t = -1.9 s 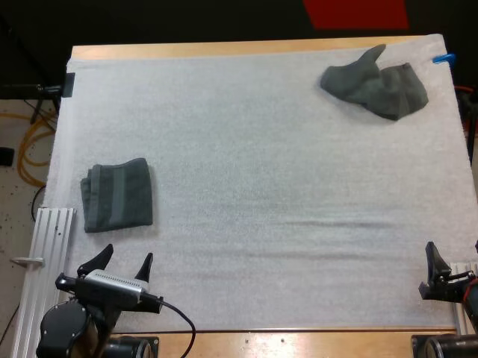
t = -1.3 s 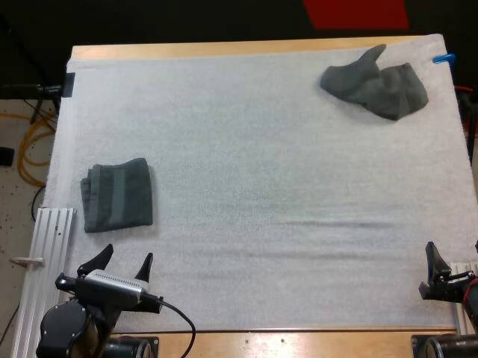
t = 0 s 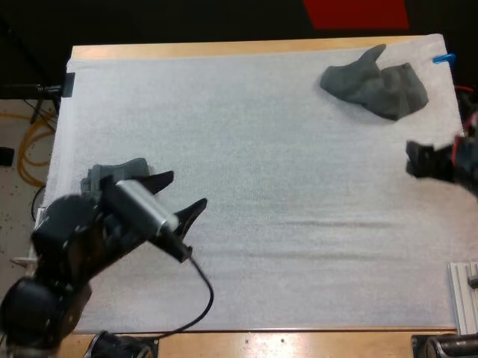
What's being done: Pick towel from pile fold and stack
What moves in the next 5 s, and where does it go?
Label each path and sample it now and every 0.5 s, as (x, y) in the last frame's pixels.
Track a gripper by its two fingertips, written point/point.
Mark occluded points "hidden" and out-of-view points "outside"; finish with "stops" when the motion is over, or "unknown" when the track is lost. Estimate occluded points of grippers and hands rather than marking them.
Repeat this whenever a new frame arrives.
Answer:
dark grey towel: (376, 86) (376, 86) (376, 86) (365, 110) (355, 134) (345, 159) (319, 173) (293, 187) (278, 195) stops
robot's left gripper: (172, 179)/(202, 201) (192, 158)/(220, 178) (194, 159)/(222, 179) (195, 160)/(223, 180) (196, 161)/(223, 180) (185, 175)/(213, 197) (182, 188)/(210, 209) (182, 187)/(210, 209) (184, 191)/(211, 212) (184, 207)/(210, 227) (183, 210)/(210, 229)
robot's right gripper: (413, 150)/(460, 134) (392, 103)/(432, 90) (381, 104)/(413, 97) (393, 103)/(395, 102) (423, 25)/(426, 24) (358, 134)/(360, 133) (295, 185)/(297, 183) (274, 131)/(303, 112) (305, 166)/(332, 148) (319, 223)/(347, 213) (297, 232)/(321, 231)

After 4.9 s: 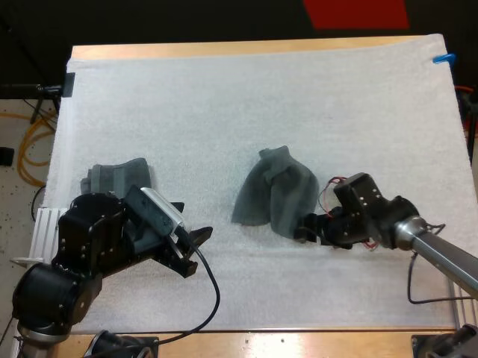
dark grey towel: (278, 195) (276, 195) (278, 194) (280, 194) (281, 195) (279, 193) (278, 191) (284, 192) (299, 202) (332, 212) (441, 194)
robot's left gripper: (183, 210)/(210, 229) (183, 210)/(210, 229) (183, 210)/(210, 229) (183, 210)/(210, 229) (183, 209)/(210, 229) (183, 209)/(210, 229) (183, 209)/(210, 229) (183, 209)/(210, 229) (196, 212)/(221, 233) (237, 219)/(257, 244) (220, 214)/(241, 245)
robot's right gripper: (301, 234)/(325, 232) (290, 232)/(309, 233) (306, 230)/(307, 230) (364, 238)/(364, 238) (324, 232)/(345, 221) (309, 240)/(330, 228) (305, 233)/(322, 223) (328, 227)/(330, 226) (381, 239)/(383, 237) (399, 233)/(401, 232) outside

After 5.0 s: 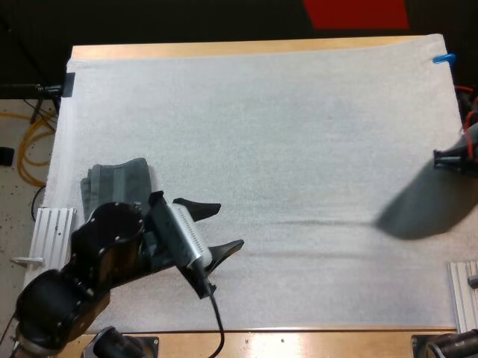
dark grey towel: (441, 194) (400, 186) (295, 228) (284, 234) (276, 239) (276, 239) (276, 239) (276, 239) (275, 239) (283, 227) (320, 167)
robot's left gripper: (220, 214)/(241, 245) (214, 216)/(236, 247) (164, 202)/(197, 227) (161, 200)/(195, 225) (165, 201)/(198, 225) (177, 209)/(207, 234) stops
robot's right gripper: outside (355, 157)/(357, 156) (241, 227)/(243, 225) (230, 249)/(252, 217) (270, 199)/(291, 177) (278, 209)/(292, 193) (285, 204)/(287, 202) (293, 198)/(293, 198) (282, 208)/(296, 191) (293, 196)/(293, 196) (331, 117)/(331, 116)

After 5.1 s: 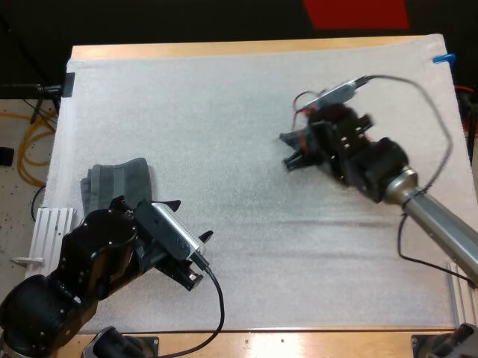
dark grey towel: (329, 153) (270, 201) (273, 201) (273, 201) (273, 201) (281, 194) (320, 159) (325, 162) (289, 186) (267, 197) (264, 199)
robot's left gripper: (179, 208)/(209, 233) (179, 208)/(209, 233) (179, 208)/(209, 233) (179, 208)/(209, 233) (184, 232)/(212, 256) (189, 237)/(215, 261) (189, 237)/(216, 261) (189, 237)/(216, 261) (189, 237)/(216, 261) (189, 237)/(216, 261) (182, 231)/(210, 253)
robot's right gripper: (318, 127)/(318, 126) (236, 223)/(245, 202) (272, 195)/(290, 166) (310, 179)/(332, 162) (304, 200)/(322, 183) (310, 194)/(310, 194) (338, 118)/(338, 118) (323, 143)/(323, 143) (227, 189)/(227, 189) (210, 198)/(224, 179) (282, 193)/(301, 176)

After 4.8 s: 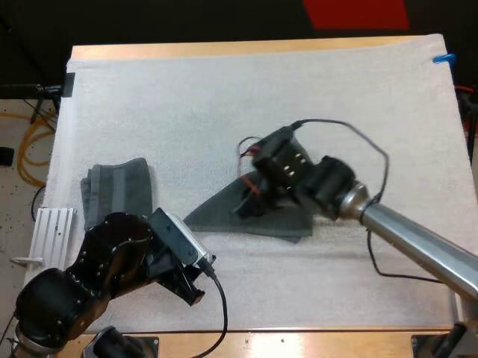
dark grey towel: (264, 199) (265, 199) (265, 199) (268, 201) (282, 208) (296, 215) (298, 216) (298, 216) (298, 216) (302, 219) (302, 237)
robot's left gripper: (186, 234)/(213, 258) (181, 230)/(210, 253) (181, 230)/(210, 253) (181, 230)/(210, 253) (181, 230)/(210, 253) (190, 232)/(216, 255) (216, 243)/(242, 258) (229, 253)/(254, 264) (245, 256)/(246, 257) (247, 244)/(248, 244) (240, 250)/(240, 250)
robot's right gripper: (247, 195)/(266, 173) (305, 227)/(325, 213) (308, 226)/(329, 223) (298, 226)/(314, 227) (312, 223)/(312, 223) (351, 249)/(352, 248) (354, 249)/(355, 249) (354, 248)/(355, 248) (353, 246)/(354, 246) (358, 194)/(359, 194) (375, 226)/(376, 225)

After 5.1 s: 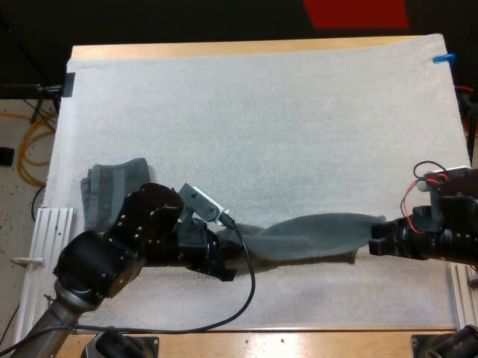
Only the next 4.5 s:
dark grey towel: (302, 241) (293, 227) (283, 214) (273, 201) stops
robot's left gripper: (240, 249)/(240, 250) (256, 181)/(256, 181) (239, 164)/(239, 164) (232, 152)/(248, 153) (228, 116)/(248, 122) (189, 140)/(216, 152) (184, 183)/(211, 195) (199, 191)/(225, 206) stops
robot's right gripper: (376, 226)/(377, 226) (336, 176)/(337, 176) (324, 158)/(325, 157) (315, 141)/(331, 136) (316, 114)/(354, 98) (340, 130)/(345, 128) (316, 172)/(316, 172) (293, 178)/(293, 178) (291, 185)/(291, 185) (290, 173)/(290, 173)

